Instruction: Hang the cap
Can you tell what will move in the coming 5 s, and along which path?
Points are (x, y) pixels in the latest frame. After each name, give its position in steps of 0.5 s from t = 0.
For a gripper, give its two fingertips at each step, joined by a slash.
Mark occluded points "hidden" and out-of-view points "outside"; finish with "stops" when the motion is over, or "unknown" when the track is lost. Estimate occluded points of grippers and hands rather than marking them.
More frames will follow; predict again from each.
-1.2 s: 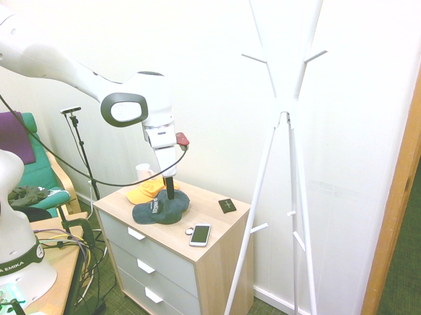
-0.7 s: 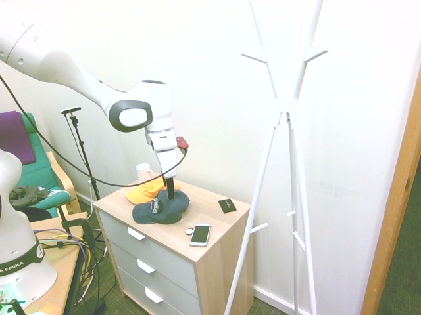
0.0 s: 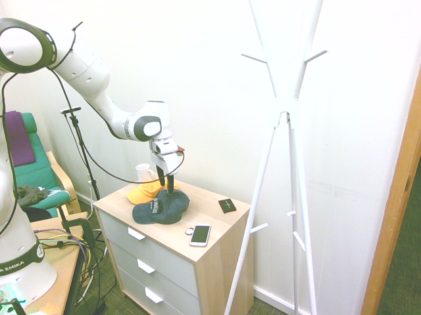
dark blue baseball cap: (163, 208) (163, 208) (164, 208) (165, 207) (166, 207) (168, 208) (175, 200) (190, 179) (213, 145) (226, 116) (221, 75)
gripper: (171, 190)/(163, 183) (172, 193)/(164, 186) (176, 198)/(167, 192) (181, 194)/(171, 190) (179, 194)/(171, 190) (179, 193)/(174, 191) (180, 189)/(180, 189) (185, 156)/(184, 157) (205, 120)/(204, 120) (214, 87)/(214, 88) (211, 41)/(211, 43)

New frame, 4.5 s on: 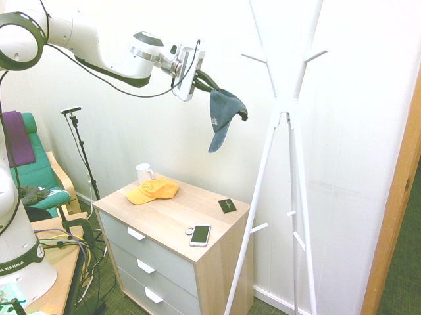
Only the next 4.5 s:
dark blue baseball cap: (226, 116) (221, 75) (220, 44) (227, 46) (237, 75) (238, 85) (238, 89) (239, 92) (241, 95) (245, 99)
gripper: (214, 87)/(214, 88) (211, 41)/(211, 43) (212, 6)/(212, 7) (217, 2)/(217, 4) (225, 49)/(225, 51) (224, 58)/(224, 59) (224, 53)/(222, 64) (225, 47)/(222, 71) (226, 46)/(221, 75) (213, 61)/(206, 77)

